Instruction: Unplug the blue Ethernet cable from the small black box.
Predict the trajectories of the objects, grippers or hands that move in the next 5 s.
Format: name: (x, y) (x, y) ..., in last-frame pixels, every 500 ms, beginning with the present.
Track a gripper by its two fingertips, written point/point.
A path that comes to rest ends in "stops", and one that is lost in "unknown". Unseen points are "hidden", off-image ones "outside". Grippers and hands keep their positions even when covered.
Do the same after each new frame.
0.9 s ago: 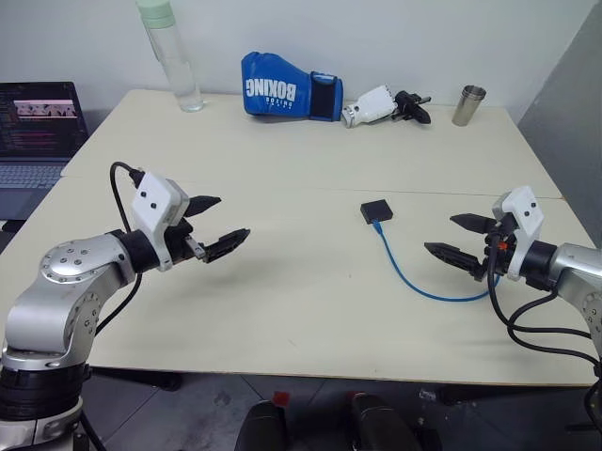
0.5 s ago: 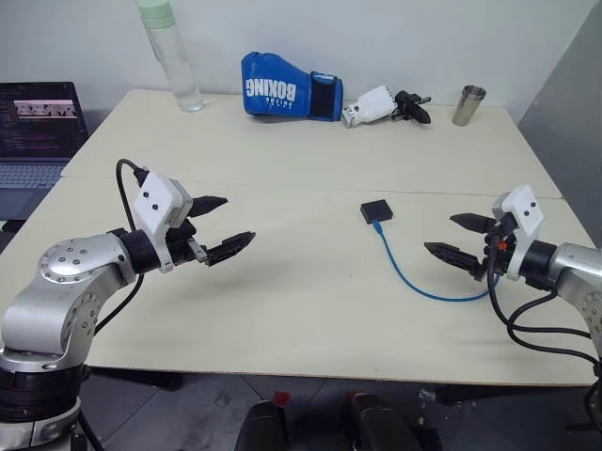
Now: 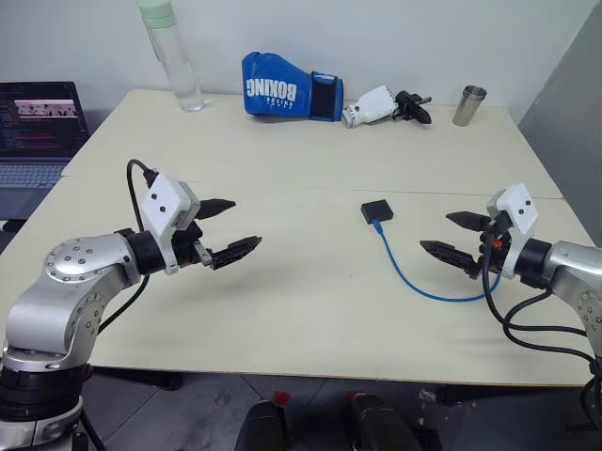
small black box: (376, 211) (376, 211) (373, 208) (370, 205) (362, 191) (322, 200) (281, 210) (276, 213) (280, 214) (294, 224) (303, 229)
blue Ethernet cable: (442, 268) (442, 268) (441, 266) (441, 265) (438, 257) (422, 250) (406, 243) (404, 243) (405, 244) (408, 250) (410, 253)
left gripper: (236, 203)/(262, 239) (274, 211)/(293, 250) (276, 213)/(295, 252) (278, 215)/(298, 254) (279, 215)/(299, 254) (276, 208)/(289, 234) (273, 201)/(279, 214) (277, 203)/(281, 213) (282, 207)/(286, 215) (296, 217)/(298, 227) (305, 224)/(305, 234)
right gripper: (446, 216)/(420, 242) (420, 210)/(388, 228) (403, 211)/(381, 224) (387, 212)/(374, 220) (372, 207)/(367, 210) (338, 210)/(336, 216) (304, 213)/(304, 222) (298, 213)/(300, 231) (301, 216)/(305, 244) (315, 228)/(314, 253) (321, 233)/(317, 255)

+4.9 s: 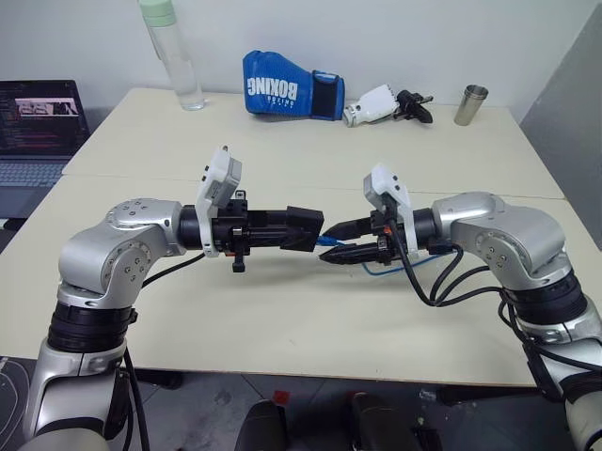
small black box: (303, 229) (302, 229) (301, 230) (301, 230) (288, 220) (277, 217) (248, 201) (218, 209) (214, 220) stops
blue Ethernet cable: (410, 253) (410, 253) (411, 254) (411, 254) (419, 252) (419, 239) (416, 231) stops
left gripper: (305, 224)/(305, 234) (305, 225)/(305, 235) (303, 225)/(303, 236) (303, 225)/(303, 236) (290, 215)/(290, 226) (279, 212)/(281, 222) (248, 195)/(253, 203) (217, 202)/(225, 208) (213, 214)/(221, 219) (201, 220)/(225, 227) (182, 222)/(216, 237)
right gripper: (323, 234)/(318, 256) (317, 227)/(312, 247) (317, 235)/(315, 245) (317, 237)/(315, 244) (345, 224)/(343, 229) (374, 182)/(363, 192) (352, 175)/(334, 201) (310, 195)/(291, 229) (296, 213)/(281, 251) (297, 214)/(282, 252) (314, 212)/(299, 249)

